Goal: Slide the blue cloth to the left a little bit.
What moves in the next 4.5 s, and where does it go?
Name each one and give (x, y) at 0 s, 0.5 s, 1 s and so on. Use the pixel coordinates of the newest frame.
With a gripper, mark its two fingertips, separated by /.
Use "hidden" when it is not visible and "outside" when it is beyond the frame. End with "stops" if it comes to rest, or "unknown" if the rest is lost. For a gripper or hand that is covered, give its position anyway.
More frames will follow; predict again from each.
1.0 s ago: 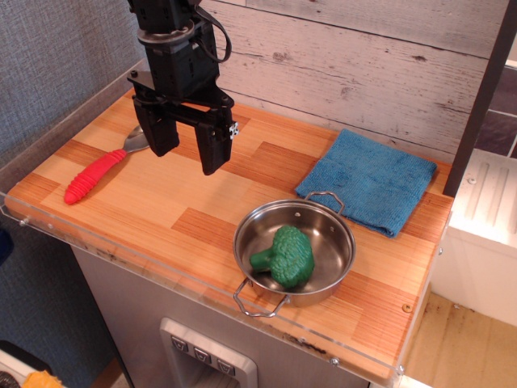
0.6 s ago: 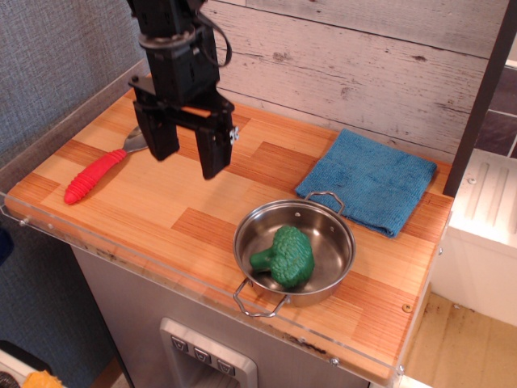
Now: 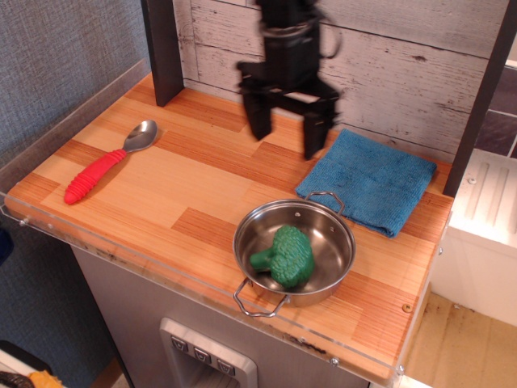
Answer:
blue cloth: (368, 181) (368, 181) (368, 181) (368, 181) (368, 181) (332, 166) (265, 142) (230, 131) (225, 136) (225, 136)
black robot gripper: (261, 137)/(311, 156) (306, 155)/(359, 174) (329, 176)/(384, 193) (334, 181)/(387, 201) (339, 186)/(390, 209) (305, 172)/(353, 191) (240, 149)/(284, 165) (207, 135)/(248, 149) (204, 133)/(246, 145) (192, 104)/(235, 118)

